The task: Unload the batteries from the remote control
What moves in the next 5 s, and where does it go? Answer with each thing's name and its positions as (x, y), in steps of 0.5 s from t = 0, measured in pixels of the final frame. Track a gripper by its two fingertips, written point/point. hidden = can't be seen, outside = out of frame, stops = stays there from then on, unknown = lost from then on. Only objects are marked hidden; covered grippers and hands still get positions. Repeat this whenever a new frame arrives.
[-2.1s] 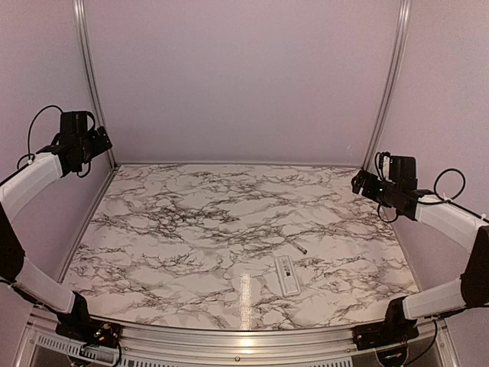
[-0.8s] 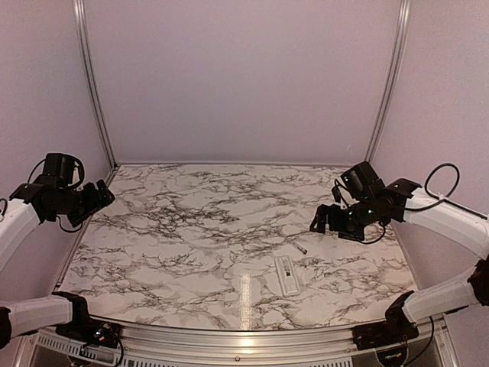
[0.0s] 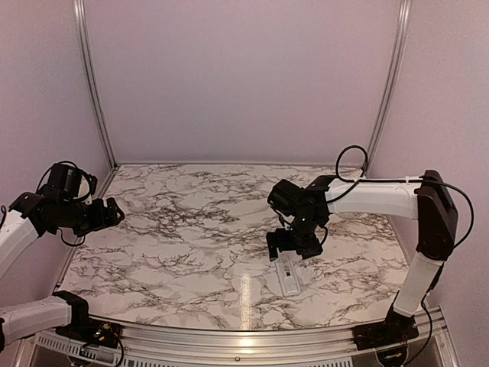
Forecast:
white remote control: (287, 275) (287, 275) (287, 275) (287, 275) (287, 274) (274, 251) (262, 220) (265, 189) (267, 187) (267, 186) (269, 183)
white battery cover: (285, 267) (285, 267) (285, 267) (285, 267) (285, 265) (275, 242) (268, 213) (274, 185) (275, 183) (276, 183) (279, 180)
robot's left gripper: (98, 224)/(123, 215) (95, 224)/(122, 215) (94, 224)/(121, 215) (94, 224)/(121, 215) (94, 224)/(121, 215) (100, 223)/(126, 213) (124, 194)/(147, 179) (176, 183)/(196, 171) (225, 172)/(244, 164) (246, 178)/(262, 173) (257, 187)/(269, 184)
robot's right gripper: (271, 259)/(302, 257) (270, 269)/(301, 264) (273, 271)/(298, 266) (277, 270)/(294, 267) (277, 268)/(292, 266) (267, 240)/(283, 243) (260, 204)/(271, 217) (268, 175)/(273, 193) (269, 176)/(274, 194) (269, 176)/(274, 194) (272, 172)/(276, 190)

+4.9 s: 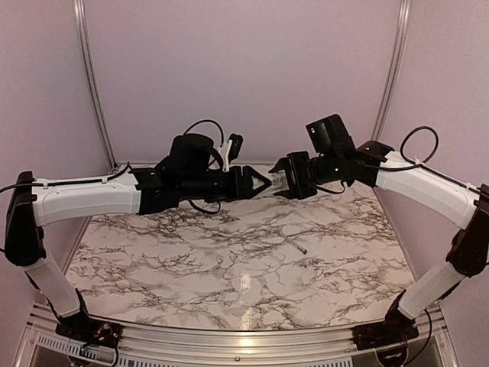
white remote control: (269, 183) (270, 182) (270, 182) (270, 183) (270, 183) (270, 183) (270, 184) (265, 182) (253, 186) (251, 186) (259, 184)
white battery cover: (279, 180) (280, 179) (280, 179) (280, 180) (280, 180) (280, 180) (280, 181) (277, 179) (268, 184) (269, 184) (278, 182)
robot's left gripper: (256, 186)/(269, 183) (262, 185)/(271, 183) (265, 186)/(272, 185) (263, 188)/(273, 186) (263, 188)/(273, 186) (263, 188)/(272, 186) (265, 188)/(270, 187) (262, 190)/(267, 189) (248, 191)/(252, 189) (249, 190)/(251, 188) (254, 188)/(255, 185)
robot's right gripper: (272, 172)/(276, 191) (274, 171)/(278, 189) (274, 171)/(278, 189) (274, 172)/(278, 190) (274, 172)/(278, 190) (274, 172)/(278, 190) (275, 173)/(278, 191) (273, 170)/(280, 198) (272, 168)/(290, 198) (272, 160)/(286, 176) (273, 175)/(276, 181)

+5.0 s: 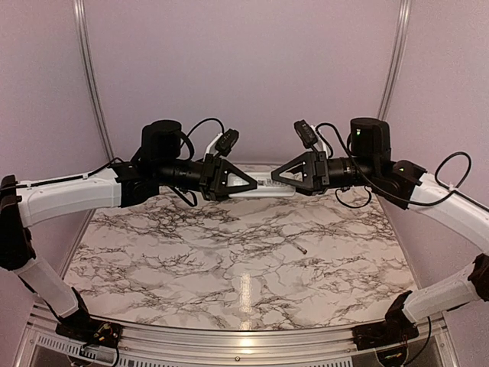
white remote control: (260, 184) (264, 181) (264, 180) (262, 173) (262, 172) (262, 173) (261, 173) (256, 179) (243, 178) (236, 180) (238, 185)
white battery cover: (279, 182) (283, 179) (283, 178) (282, 171) (282, 171) (282, 171) (281, 171) (276, 178) (262, 177) (254, 178) (256, 183)
robot's left gripper: (255, 188)/(256, 185) (257, 185)/(258, 182) (258, 184)/(258, 177) (254, 179)/(254, 172) (253, 178)/(253, 172) (253, 177)/(253, 171) (253, 175)/(253, 172) (251, 181)/(252, 177) (234, 178)/(237, 175) (231, 182)/(234, 178) (235, 189)/(238, 186)
robot's right gripper: (273, 175)/(275, 181) (274, 174)/(274, 178) (274, 173)/(273, 176) (274, 167)/(273, 169) (273, 166)/(273, 168) (273, 166)/(273, 169) (273, 167)/(272, 169) (271, 157)/(278, 165) (287, 149)/(302, 158) (290, 155)/(306, 167) (304, 145)/(322, 161)

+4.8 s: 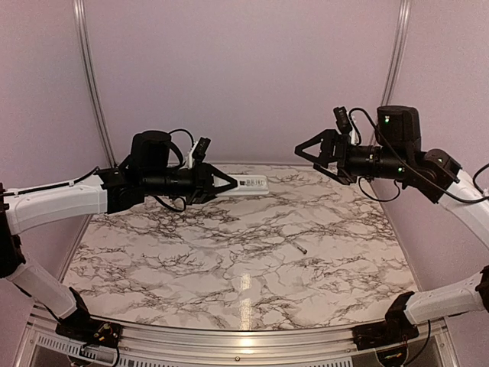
white remote control: (236, 185) (242, 184) (250, 181) (256, 182) (258, 182) stops
white battery cover: (254, 183) (260, 182) (267, 178) (274, 180) (276, 180) (277, 180) (277, 180) stops
robot's left gripper: (233, 187)/(236, 184) (240, 186)/(244, 182) (247, 182)/(251, 179) (253, 184)/(256, 180) (254, 185)/(258, 181) (255, 185)/(259, 181) stops
robot's right gripper: (296, 150)/(314, 165) (305, 146)/(324, 161) (291, 156)/(311, 167) (270, 168)/(291, 177) (266, 166)/(288, 175) (262, 170)/(284, 178) (262, 170)/(284, 178) (260, 167)/(281, 175) (263, 169)/(284, 176) stops

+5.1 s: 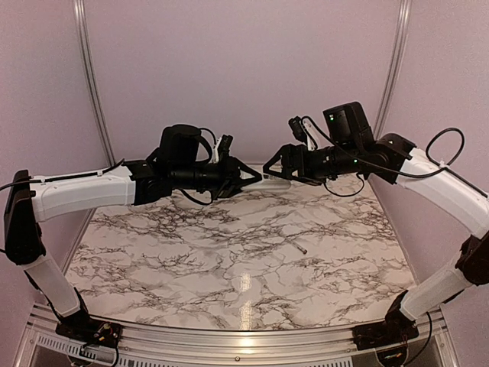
white remote control: (261, 180) (260, 180) (258, 180) (256, 181) (257, 180) (255, 177) (256, 177) (257, 176) (258, 173) (258, 171) (258, 167)
white battery cover: (278, 177) (278, 177) (276, 177) (274, 179) (274, 178) (273, 173) (274, 173) (275, 171) (276, 167) (276, 166) (276, 161)
robot's left gripper: (257, 182)/(261, 178) (257, 182)/(261, 178) (256, 182)/(260, 177) (254, 184)/(258, 180) (255, 183)/(259, 179) (254, 179)/(257, 175) (254, 180)/(257, 176) (256, 179)/(258, 175) (256, 176)/(258, 172) (256, 174)/(258, 170) (256, 170)/(258, 166)
robot's right gripper: (264, 169)/(286, 174) (264, 171)/(285, 176) (262, 170)/(283, 175) (262, 170)/(279, 178) (269, 166)/(281, 178) (270, 160)/(280, 173) (273, 160)/(280, 173) (277, 158)/(283, 171) (279, 154)/(283, 167) (279, 152)/(283, 165) (282, 146)/(283, 159)

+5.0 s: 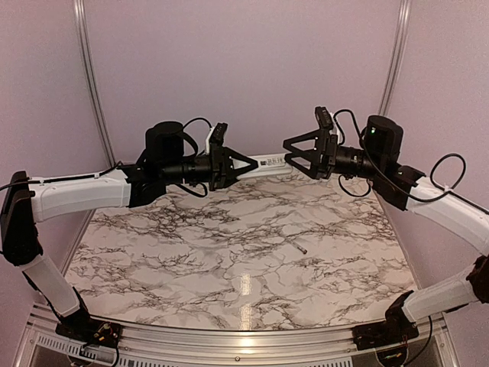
white remote control: (258, 167) (259, 165) (258, 168) (257, 174) (256, 179) (254, 184) (254, 188) (252, 193) (250, 198) (244, 203) (234, 205)
white battery cover: (276, 161) (277, 159) (276, 162) (274, 170) (273, 175) (272, 181) (271, 185) (270, 191) (267, 196) (265, 206) (278, 258)
robot's left gripper: (257, 170)/(258, 166) (257, 168)/(259, 164) (256, 169)/(258, 165) (254, 178)/(257, 174) (254, 181)/(256, 177) (252, 187)/(255, 183) (252, 191)/(255, 187) (250, 196)/(254, 193) (248, 201)/(252, 198) (242, 207)/(246, 204) (236, 208)/(241, 205)
robot's right gripper: (282, 145)/(283, 159) (284, 143)/(284, 156) (282, 143)/(283, 158) (277, 153)/(281, 169) (277, 153)/(281, 172) (277, 158)/(280, 179) (277, 160)/(279, 183) (277, 165)/(278, 189) (274, 170)/(276, 195) (271, 172)/(273, 197) (264, 181)/(265, 206)

